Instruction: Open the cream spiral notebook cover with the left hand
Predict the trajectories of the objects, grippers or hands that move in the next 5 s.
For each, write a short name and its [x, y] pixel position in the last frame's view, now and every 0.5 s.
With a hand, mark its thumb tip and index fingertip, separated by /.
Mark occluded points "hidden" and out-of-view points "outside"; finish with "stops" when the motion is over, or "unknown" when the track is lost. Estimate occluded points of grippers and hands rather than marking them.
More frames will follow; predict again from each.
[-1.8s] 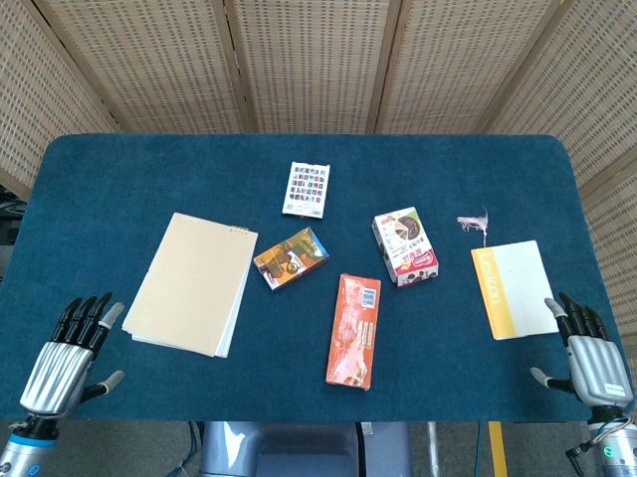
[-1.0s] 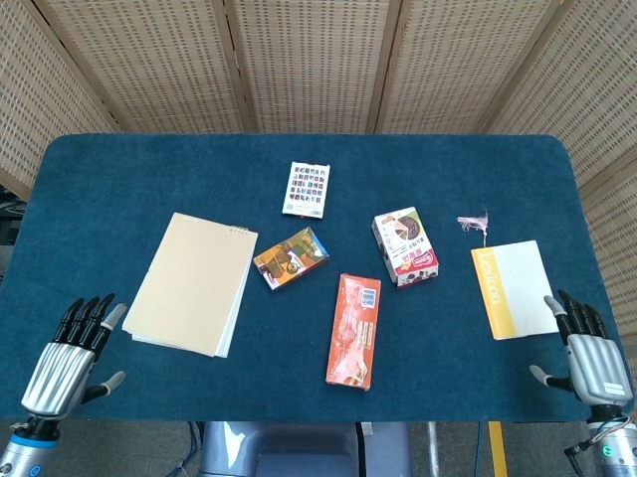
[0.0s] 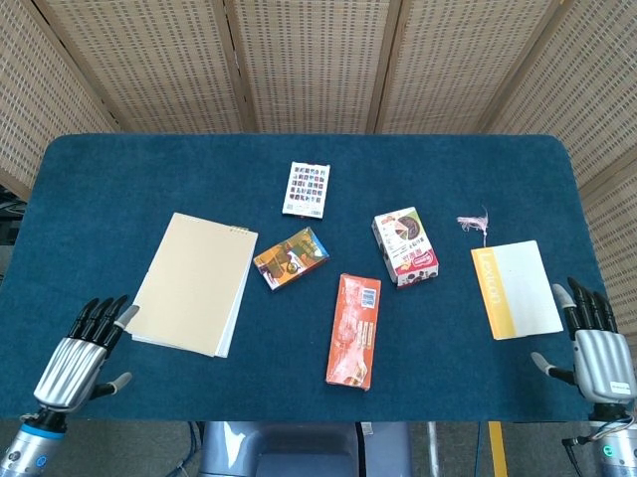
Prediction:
cream spiral notebook: [193, 284] [193, 284] [193, 284] [193, 284] [193, 284] [193, 284] [193, 284] [194, 280] [198, 271] [203, 261] [202, 257]
left robot hand: [129, 375]/[137, 307] [142, 363]/[156, 301] [152, 357]/[169, 299] [158, 354]/[176, 299] [164, 350]/[182, 298] [168, 347]/[187, 297] [171, 345]/[189, 296] [173, 341]/[190, 293] [177, 330]/[195, 287] [183, 317]/[203, 278] [183, 305]/[202, 266]

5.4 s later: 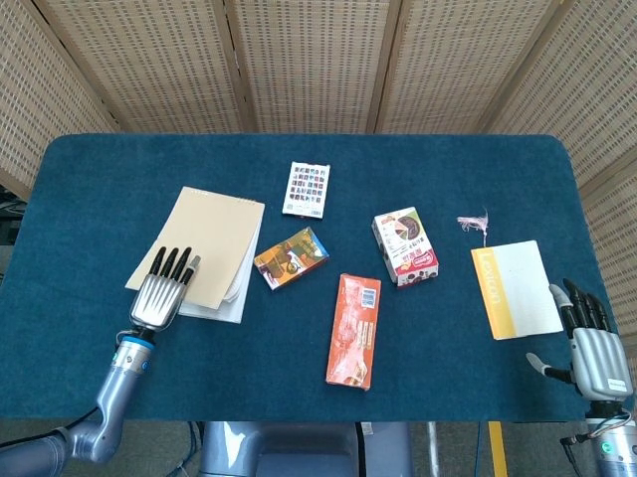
cream spiral notebook: [201, 254] [200, 252] [199, 251] [199, 249] [197, 251] [191, 257] [188, 273] [185, 293] [182, 318] [179, 346] [176, 364]
left robot hand: [182, 295]/[199, 257] [180, 285]/[196, 247] [181, 274]/[195, 241] [177, 260]/[187, 237] [174, 257]/[182, 238] [168, 264]/[177, 248] [170, 288]/[181, 273] [172, 314]/[184, 300] [167, 343]/[181, 329] [160, 374]/[175, 361] [155, 390]/[172, 378]

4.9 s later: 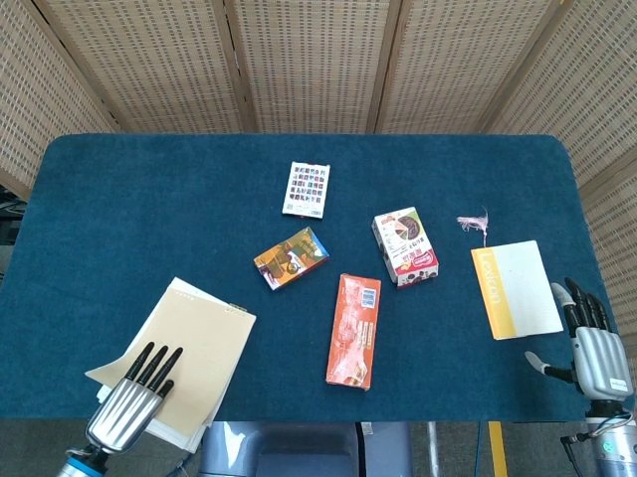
cream spiral notebook: [176, 364] [173, 366] [171, 362] [174, 358] [177, 348] [179, 340] [180, 333] [184, 326] [199, 312] [209, 309] [210, 312]
left robot hand: [155, 394]/[172, 382] [152, 377]/[169, 363] [167, 322]/[181, 307] [190, 279]/[202, 263] [201, 262]/[210, 247] [202, 247]/[210, 231] [199, 232]/[205, 216] [204, 218]/[210, 201] [217, 215]/[230, 176] [213, 224]/[225, 165] [186, 265]/[187, 197]

